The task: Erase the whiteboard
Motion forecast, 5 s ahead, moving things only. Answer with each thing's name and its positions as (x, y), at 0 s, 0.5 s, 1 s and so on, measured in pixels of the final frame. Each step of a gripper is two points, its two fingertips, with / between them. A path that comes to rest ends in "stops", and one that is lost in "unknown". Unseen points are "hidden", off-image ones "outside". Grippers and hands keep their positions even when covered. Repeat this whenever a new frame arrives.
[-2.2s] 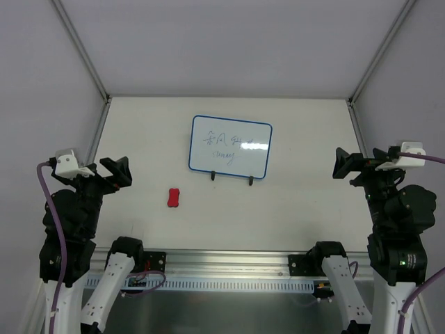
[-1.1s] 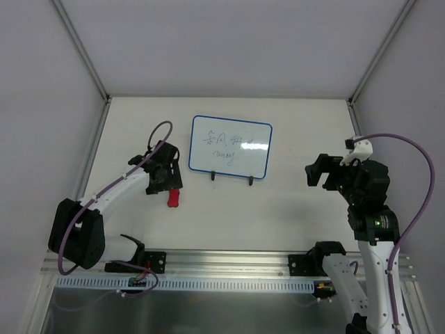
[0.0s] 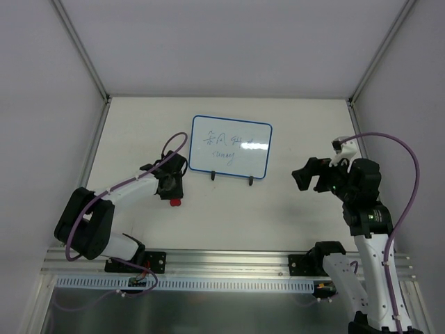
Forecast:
red eraser: (175, 197) (177, 186) (193, 159) (211, 135) (211, 134) (209, 136) hidden hidden hidden hidden hidden
robot's left gripper: (174, 197)/(179, 197) (175, 186)/(180, 186) (197, 152)/(202, 153) (208, 137)/(213, 138) (208, 135)/(213, 136) (206, 133)/(210, 134) (205, 133)/(210, 134) (244, 150)/(248, 152) (231, 142)/(235, 143) (202, 131)/(207, 131) (227, 134)/(231, 135)
robot's right gripper: (292, 172)/(315, 170) (271, 172)/(285, 168) (266, 162)/(272, 159) (266, 156)/(272, 154) (264, 155)/(267, 155) (262, 155)/(263, 155) (261, 155)/(261, 155) (261, 156)/(261, 156) (261, 157)/(261, 157) stops

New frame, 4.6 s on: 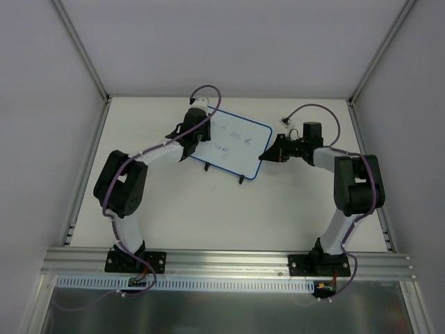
red eraser: hidden hidden (254, 149) (230, 137) (206, 130) hidden hidden hidden (221, 151) hidden hidden
robot's left gripper: (204, 130)/(209, 130) (232, 139)/(237, 140) (250, 152)/(255, 154) (217, 135)/(222, 135) (196, 131)/(201, 131) (203, 139)/(208, 139) (227, 153)/(232, 154) (223, 153)/(227, 153) (219, 153)/(223, 152) (235, 148)/(240, 149) (252, 140)/(256, 141)

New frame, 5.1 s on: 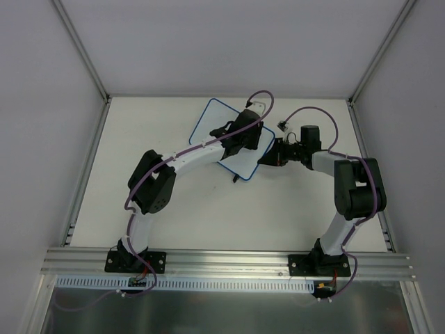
red eraser: hidden hidden hidden hidden (216, 142) (221, 152) (220, 150) (219, 146) hidden (208, 151) (214, 150)
robot's left gripper: (253, 140)/(257, 141) (237, 132)/(241, 133) (211, 121)/(216, 121) (206, 122)/(210, 122) (214, 144)/(219, 144) (220, 156)/(225, 156) (218, 152)/(223, 152) (218, 147)/(222, 147) (211, 147)/(216, 148) (205, 157)/(210, 158) (212, 153)/(217, 153)
robot's right gripper: (258, 163)/(258, 163) (257, 163)/(257, 163) (255, 164)/(256, 164) (254, 166)/(254, 166) (254, 167)/(254, 167) (254, 167)/(254, 167) (254, 167)/(254, 167) (253, 168)/(254, 167) (252, 174)/(259, 172) (259, 168)/(269, 165) (259, 163)/(268, 162)

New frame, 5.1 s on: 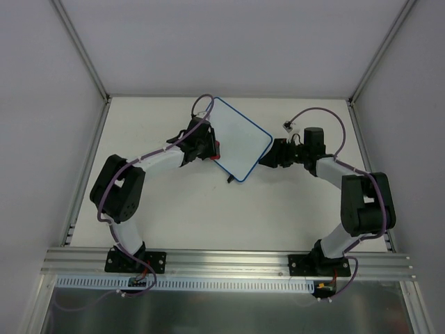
red eraser: (215, 150) (216, 150) (217, 150) (219, 149) (213, 148) (217, 148) (212, 148) (196, 165) (177, 189) (172, 196) (172, 196)
robot's left gripper: (213, 151)/(218, 151) (214, 151)/(218, 150) (215, 151)/(219, 150) (220, 152)/(224, 150) (212, 150)/(216, 148) (220, 151)/(224, 150) (212, 151)/(217, 150) (192, 157)/(196, 157) (170, 191)/(175, 191) (164, 198)/(182, 194) (133, 162)/(159, 156)
robot's right gripper: (259, 162)/(267, 161) (258, 158)/(266, 158) (259, 155)/(261, 155) (259, 156)/(259, 156) (258, 156)/(258, 156) (258, 156)/(258, 156) (257, 156)/(259, 156) (259, 162)/(269, 162) (294, 158)/(316, 156) (312, 163)/(340, 160) (336, 162)/(371, 161)

